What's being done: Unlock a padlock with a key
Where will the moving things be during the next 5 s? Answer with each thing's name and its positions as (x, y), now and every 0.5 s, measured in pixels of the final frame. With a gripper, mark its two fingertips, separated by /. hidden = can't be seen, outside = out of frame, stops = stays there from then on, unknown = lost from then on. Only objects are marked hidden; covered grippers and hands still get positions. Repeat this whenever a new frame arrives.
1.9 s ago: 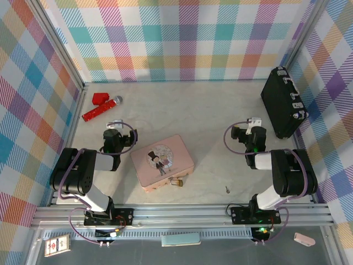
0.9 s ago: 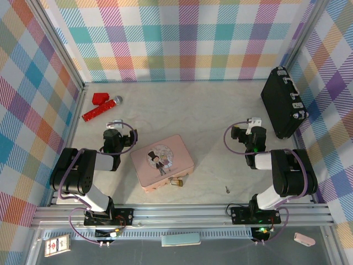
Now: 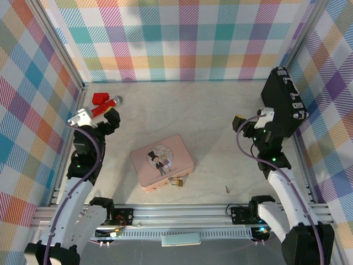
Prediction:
robot's left gripper: (90, 116)/(109, 108) (108, 140)/(125, 131) (130, 158)/(147, 156) (128, 158)/(146, 157) (129, 157)/(146, 156) (128, 156)/(146, 155) (127, 156)/(145, 155) (126, 157)/(144, 155) (126, 157)/(144, 155) (141, 142)/(157, 144) (167, 135)/(177, 144)
robot's right gripper: (240, 115)/(260, 117) (234, 129)/(251, 136) (216, 162)/(230, 166) (224, 184)/(234, 188) (224, 185)/(230, 188) (225, 187)/(229, 189) (225, 187)/(227, 188) (225, 188)/(226, 188) (221, 181)/(221, 181) (213, 161)/(213, 161) (196, 138)/(196, 138)

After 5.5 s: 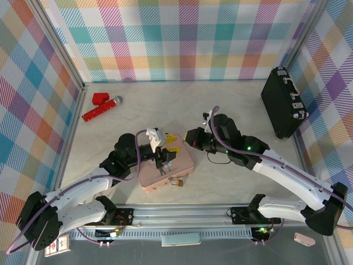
robot's left gripper: (176, 137)/(180, 145) (181, 142)/(183, 147) stops

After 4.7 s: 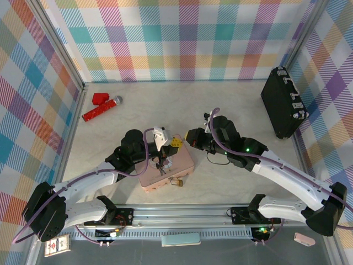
small metal key: (183, 140) (182, 140) (180, 139) hidden hidden hidden hidden hidden hidden (194, 141) (183, 139)
robot's left gripper: (182, 141)/(183, 142) (181, 141)/(181, 141) (180, 140)/(180, 140) (187, 139)/(187, 139) (192, 139)/(192, 140) (193, 142)/(193, 142) (194, 143)/(194, 143) (194, 143)/(194, 144) (194, 140)/(194, 146) (171, 124)/(178, 132) (165, 136)/(171, 135)
robot's right gripper: (187, 133)/(187, 133) (185, 134)/(188, 135) (192, 132)/(197, 134) (207, 137)/(210, 140) (202, 140)/(203, 144) (201, 140)/(202, 144) (200, 140)/(201, 143) (199, 142)/(200, 144) (199, 143)/(200, 143) (197, 137)/(197, 137) (186, 136)/(187, 136)

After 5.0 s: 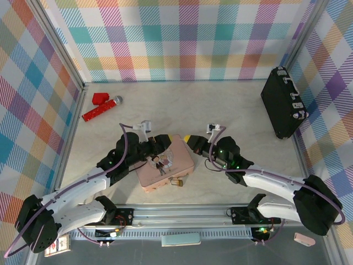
small metal key: (183, 139) (179, 135) (176, 137) (176, 136) (177, 135) (178, 136) (176, 137) (174, 139) (175, 137) stops
robot's left gripper: (165, 136)/(171, 135) (170, 133)/(173, 131) (172, 133)/(174, 131) (174, 133)/(175, 131) (175, 132)/(175, 132) (171, 128)/(171, 128) (172, 130)/(172, 130) (174, 129)/(174, 129) stops
robot's right gripper: (186, 135)/(186, 135) (182, 132)/(182, 132) (179, 134)/(179, 134) (180, 133)/(180, 133) (180, 132)/(180, 132) (183, 131)/(187, 133) (178, 135)/(181, 135) (177, 136)/(179, 136) (179, 134)/(180, 134) stops

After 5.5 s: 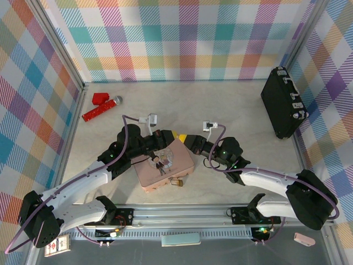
small metal key: (178, 137) (191, 144) (197, 150) (201, 151) (202, 151) (202, 151) (200, 152) stops
pink tin box: (162, 163) (162, 163) (162, 163) (162, 163) (162, 150) (163, 135) stops
brass padlock: (177, 182) (177, 182) hidden hidden hidden (165, 162) (165, 162) (165, 162) (165, 162) hidden hidden
robot's left gripper: (176, 132)/(176, 131) (145, 145)/(157, 144) (146, 180)/(159, 188) (144, 180)/(157, 187) (139, 164)/(152, 169) (141, 147)/(155, 152) (146, 162)/(159, 164) (158, 162)/(170, 164) (161, 159)/(172, 160) (166, 157)/(174, 158) (168, 157)/(173, 158)
robot's right gripper: (181, 134)/(181, 134) (195, 140)/(195, 140) (202, 148)/(202, 148) (204, 147)/(204, 147) (205, 149)/(205, 149) (205, 149)/(205, 149) (202, 150)/(203, 150) stops

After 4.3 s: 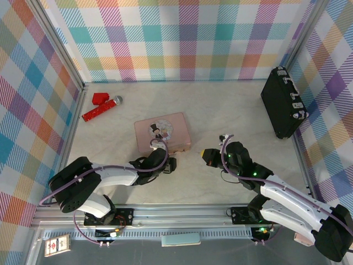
small metal key: (199, 153) (199, 153) (199, 153) (199, 153) (198, 157) (191, 166) (186, 170) (184, 169) (182, 169) (180, 169) (178, 169)
robot's right gripper: (203, 150)/(203, 150) (203, 151)/(203, 151) (202, 151)/(203, 151) (202, 151)/(202, 151) (201, 154)/(201, 154) (193, 165)/(194, 165) (187, 166)/(187, 166) (186, 163)/(186, 163) (185, 166)/(185, 166) (182, 168)/(182, 168) (181, 167)/(181, 167)

